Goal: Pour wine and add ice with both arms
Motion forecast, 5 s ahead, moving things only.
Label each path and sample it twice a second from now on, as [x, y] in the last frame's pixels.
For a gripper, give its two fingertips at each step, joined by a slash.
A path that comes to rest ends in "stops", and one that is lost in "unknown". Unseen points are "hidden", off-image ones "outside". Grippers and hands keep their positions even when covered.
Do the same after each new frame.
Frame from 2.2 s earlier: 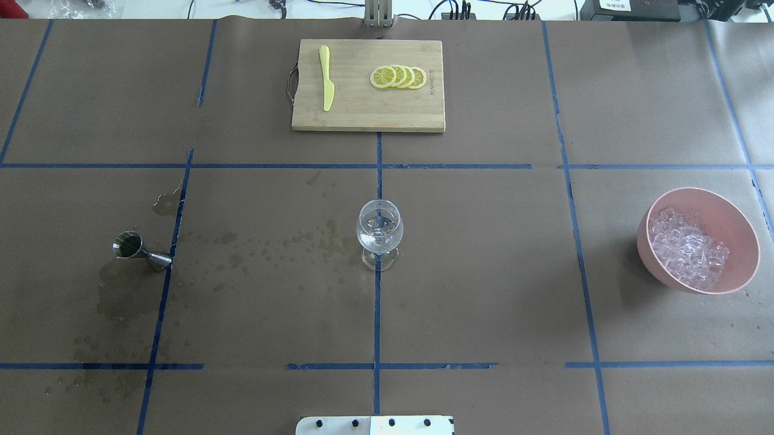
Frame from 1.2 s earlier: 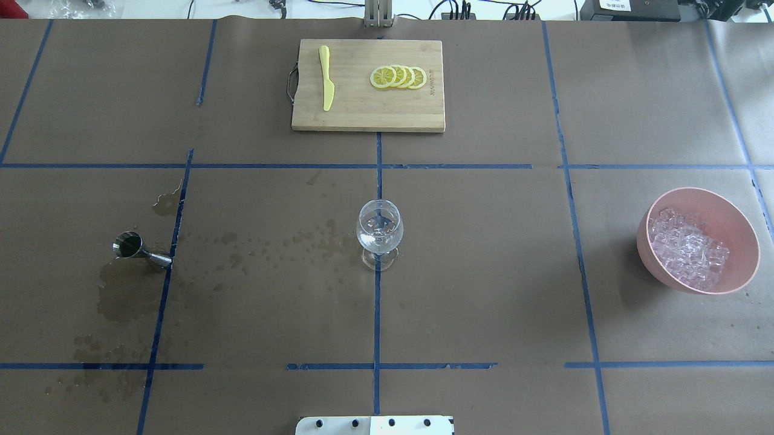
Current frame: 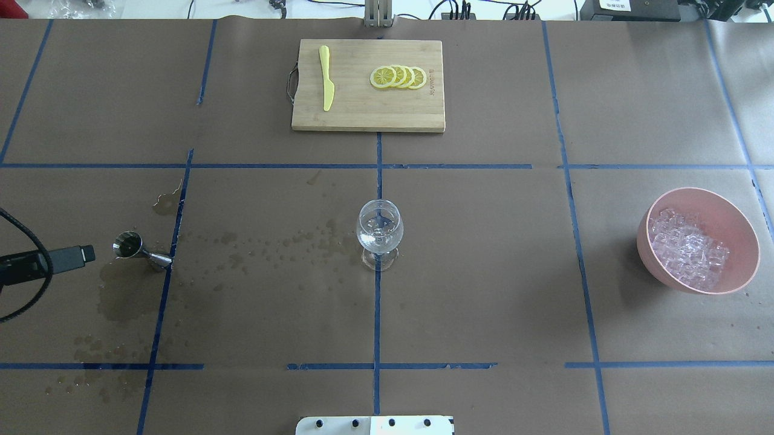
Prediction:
robot's left gripper: [37, 263]/[91, 255] [70, 299]/[125, 288] [106, 281]/[156, 273] [121, 273]/[170, 265] [135, 276]/[179, 264] [126, 271]/[172, 261] [119, 258]/[167, 250] [115, 254]/[163, 246] [126, 255]/[173, 248] [125, 252]/[169, 245] [133, 248]/[166, 243]

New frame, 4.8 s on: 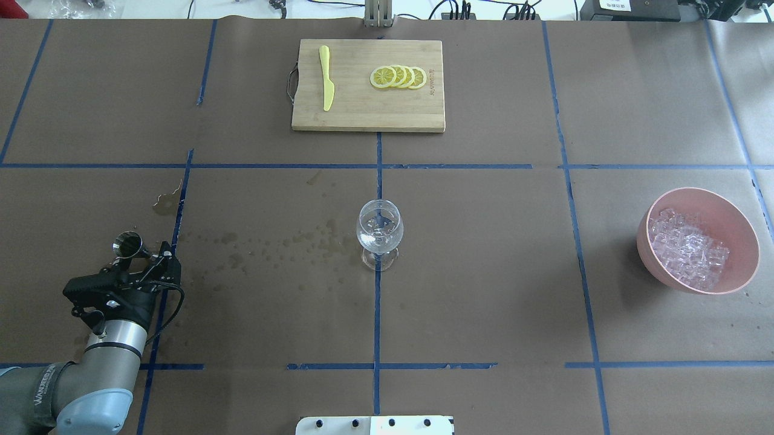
steel jigger: [141, 251] [141, 251] [140, 245] [148, 227] [169, 205] [199, 191] [245, 185] [289, 181] [313, 193] [331, 197] [335, 197]
robot's left gripper: [130, 250]/[167, 244] [138, 246]/[159, 242] [142, 239]/[153, 237] [148, 221]/[159, 219] [168, 199]/[180, 198] [201, 184]/[214, 185] [251, 171]/[264, 173] [283, 170]/[297, 174] [307, 184]/[319, 189] [327, 188]/[338, 194] [333, 185]/[343, 193]
robot's right gripper: outside outside outside outside outside outside [768, 137]/outside [742, 145]/outside [710, 155]/[760, 163] stops

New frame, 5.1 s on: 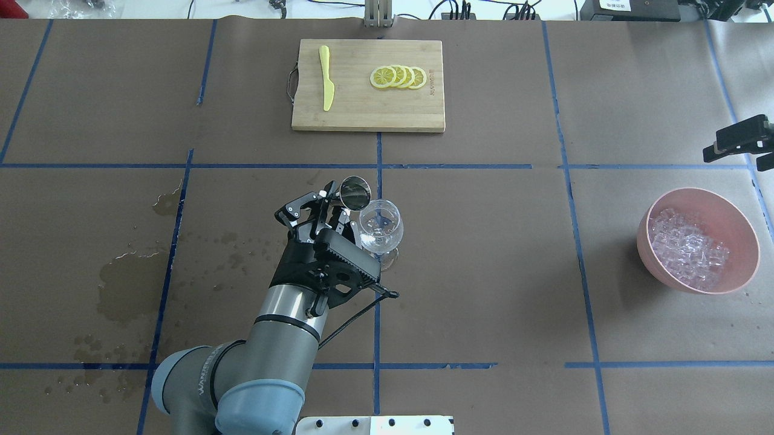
steel jigger: [335, 197] [339, 197] [336, 193] [332, 190] [328, 187] [324, 184] [329, 186] [334, 190] [331, 198] [312, 198] [290, 196]
robot's left gripper: [333, 185]/[343, 193] [333, 183]/[340, 192] [331, 178]/[336, 187] [325, 170]/[328, 179] [322, 167]/[324, 176] [321, 164]/[322, 173] [327, 165]/[328, 173] [328, 175]/[334, 183] [323, 184]/[334, 190] [311, 185]/[324, 189] [300, 183]/[313, 188]

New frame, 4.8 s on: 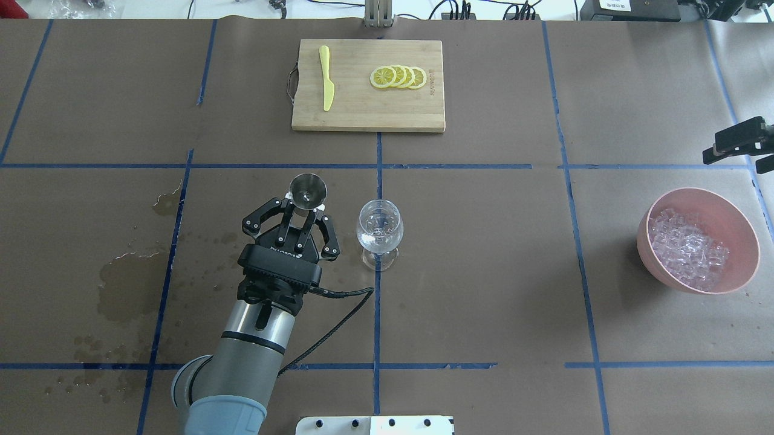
steel jigger: [302, 197] [270, 193] [239, 191] [128, 194] [97, 199] [85, 199] [75, 197] [78, 200] [80, 201] [83, 202] [88, 204]
robot's left gripper: [305, 183]/[318, 188] [283, 183]/[296, 187] [204, 175]/[216, 181] [137, 181]/[149, 187] [107, 189]/[119, 193] [92, 190]/[103, 192] [81, 187]/[93, 188] [85, 190]/[96, 190] [88, 191]/[99, 192] stops
robot's right gripper: [706, 159]/[755, 167] [705, 158]/[754, 166] [704, 156]/[753, 165] [705, 158]/[754, 166] [705, 159]/[754, 167] [704, 162]/[754, 170] [696, 192]/[747, 195] [688, 223]/[737, 225] [676, 231]/[722, 235] [672, 239]/[715, 242] [680, 242]/[704, 244]

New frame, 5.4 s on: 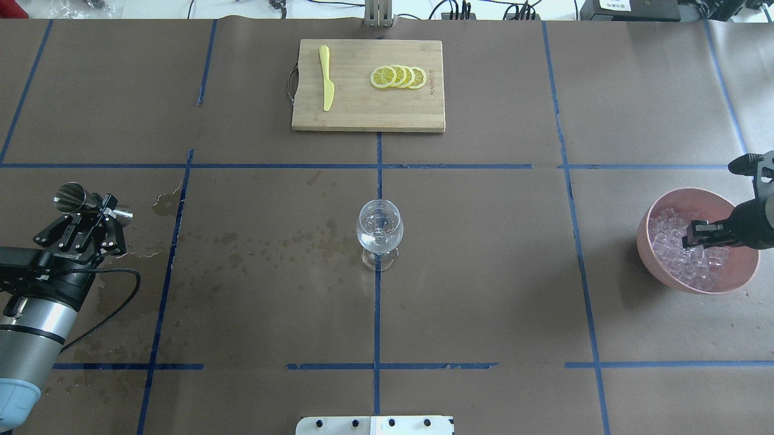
steel jigger: [92, 205] [108, 215] [124, 224] [127, 231] [131, 237] [135, 242] [138, 247] stops
clear ice cube: [692, 247] [700, 237] [708, 228] [710, 223] [711, 218] [711, 217] [710, 217] [709, 217] [704, 214] [686, 204] [642, 180]
robot's left gripper: [100, 195]/[112, 196] [127, 206]/[138, 207] [131, 214]/[142, 215] [135, 222]/[146, 223] [139, 229]/[149, 230] [141, 232]/[152, 233] [136, 232]/[155, 235] [126, 235]/[162, 239] [125, 243]/[169, 250] [114, 247]/[159, 255] [118, 254]/[161, 264]
robot's right gripper: [685, 243]/[697, 244] [693, 235]/[705, 237] [701, 222]/[713, 224] [707, 215]/[719, 217] [705, 212]/[716, 214] [704, 211]/[715, 213] [704, 210]/[715, 212] [703, 210]/[714, 212] [699, 208]/[710, 210] [684, 200]/[695, 202] [629, 171]/[641, 174]

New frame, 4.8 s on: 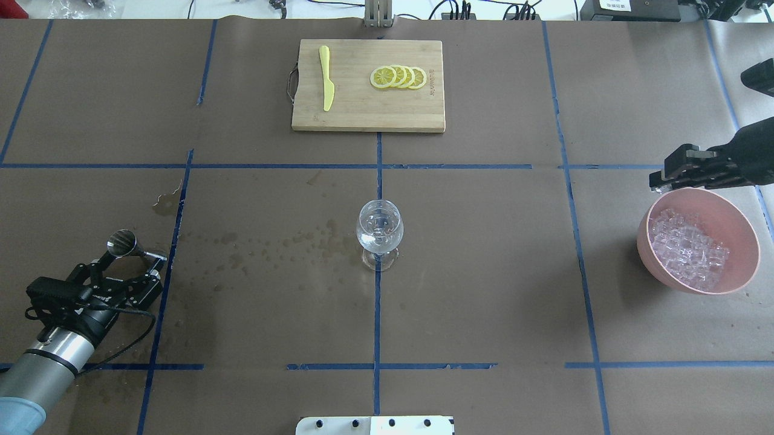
clear ice cube: [659, 188] [613, 165] [600, 163] [596, 167] [565, 175] [514, 179] [470, 186] [438, 193] [418, 198] [395, 205] [380, 209]
robot's left gripper: [117, 251]/[160, 260] [113, 263]/[155, 274] [80, 293]/[120, 307] [92, 335]/[126, 349] [97, 377]/[132, 390] [94, 389]/[132, 399] [79, 392]/[117, 399] [62, 391]/[98, 398] [68, 347]/[102, 357] [61, 312]/[96, 325] [53, 278]/[88, 293]
robot's right gripper: [651, 182]/[662, 185] [601, 158]/[614, 161] [590, 157]/[603, 160] [586, 160]/[598, 164] [554, 168]/[566, 171] [503, 172]/[516, 175] [458, 181]/[472, 184] [427, 187]/[442, 189] [409, 194]/[423, 197] [382, 202]/[396, 204] [370, 205]/[384, 207]

